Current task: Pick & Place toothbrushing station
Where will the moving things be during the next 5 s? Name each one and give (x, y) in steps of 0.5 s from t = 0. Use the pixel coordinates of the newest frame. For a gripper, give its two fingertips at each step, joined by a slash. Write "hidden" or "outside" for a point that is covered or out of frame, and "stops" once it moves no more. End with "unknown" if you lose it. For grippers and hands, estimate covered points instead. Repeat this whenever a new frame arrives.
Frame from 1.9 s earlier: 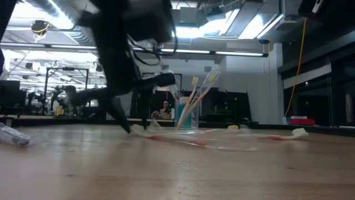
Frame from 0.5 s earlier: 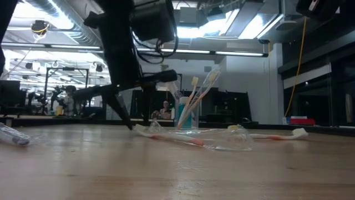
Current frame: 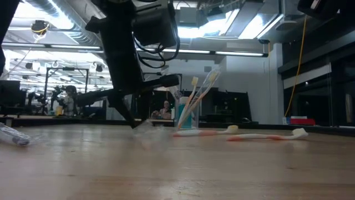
wrapped orange toothbrush: (152, 137) (174, 133) (179, 88) (181, 68) (182, 88) (186, 98) (184, 100) stops
wrapped grey toothbrush: (12, 135) (12, 135) (12, 135) (12, 135) (12, 135) (12, 135) (12, 135) (12, 135) (12, 135) (12, 135) (52, 132)
robot's left gripper: (137, 130)/(142, 129) (153, 115)/(154, 115) (159, 45)/(159, 45) (162, 30)/(162, 30) (173, 56)/(173, 56) (177, 71)/(177, 71) (176, 64)/(182, 62) (152, 62)/(161, 59) (64, 81)/(73, 80) outside (34, 132)/(37, 136)

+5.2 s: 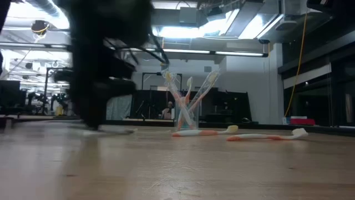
wrapped grey toothbrush: (92, 130) (101, 126) (103, 125) (103, 125) (132, 127) (139, 127) (139, 127) (140, 127) (139, 127) (148, 120) (163, 98)
robot's left gripper: (89, 124)/(94, 126) (104, 82)/(109, 83) (79, 95)/(82, 98) (73, 124)/(76, 126) (136, 107)/(140, 105) (139, 98)/(137, 99) (157, 111)/(150, 114) (165, 128)/(157, 132) (164, 127)/(160, 130) (162, 127)/(162, 127) (194, 62)/(195, 62)

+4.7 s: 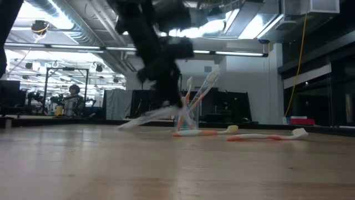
wrapped grey toothbrush: (152, 116) (171, 86) (190, 55) (192, 66) (190, 79) (188, 87) (184, 94) (182, 99) stops
robot's left gripper: (178, 107)/(178, 107) (192, 39)/(192, 39) (191, 14)/(191, 14) (190, 37)/(190, 37) (192, 49)/(192, 49) (183, 67)/(183, 67) (182, 71)/(184, 70) (176, 54)/(181, 52) (159, 46)/(162, 42) (162, 84)/(165, 81) (183, 115)/(189, 113)

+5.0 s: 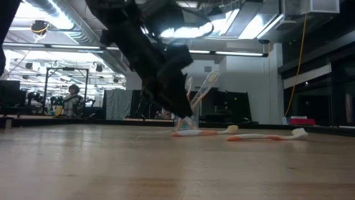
orange toothbrush with yellow bristles: (205, 132) (205, 132) (205, 132) (205, 132) (204, 132) hidden hidden hidden hidden (204, 30) (203, 61)
robot's left gripper: (183, 115)/(189, 113) (179, 126)/(186, 125) (180, 139)/(186, 139) (174, 144)/(175, 144) (191, 98)/(192, 97) outside outside outside outside outside outside
robot's right gripper: outside outside outside outside outside outside outside outside outside outside (209, 45)/(210, 45)

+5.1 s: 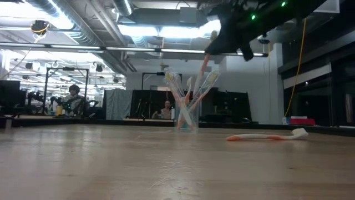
orange toothbrush with yellow bristles: (203, 68) (190, 92) (191, 98) stops
orange toothbrush with white bristles: (267, 136) (267, 136) (267, 136) (267, 136) (267, 136) (267, 136) (267, 136) (263, 136) (253, 127) hidden hidden
robot's left gripper: outside outside outside (131, 16)/(129, 6) (207, 73)/(212, 68) (234, 112)/(240, 112) (235, 131)/(239, 132) (225, 155)/(229, 157) (217, 136)/(218, 136) (182, 32)/(183, 31) outside
robot's right gripper: (206, 52)/(207, 53) (190, 82)/(191, 83) (184, 65)/(193, 75) outside/(225, 13) outside outside outside outside outside outside outside

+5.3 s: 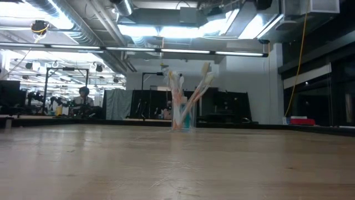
orange toothbrush with white bristles: hidden hidden hidden hidden (190, 26) (187, 78) (186, 92) stops
robot's left gripper: outside outside outside (137, 15)/(141, 6) outside outside outside outside outside outside (105, 39)/(103, 35)
robot's right gripper: outside outside outside outside (190, 13)/(191, 14) (183, 66)/(183, 66) (184, 80)/(184, 81) (186, 52)/(187, 61) (221, 5)/(218, 16) outside outside

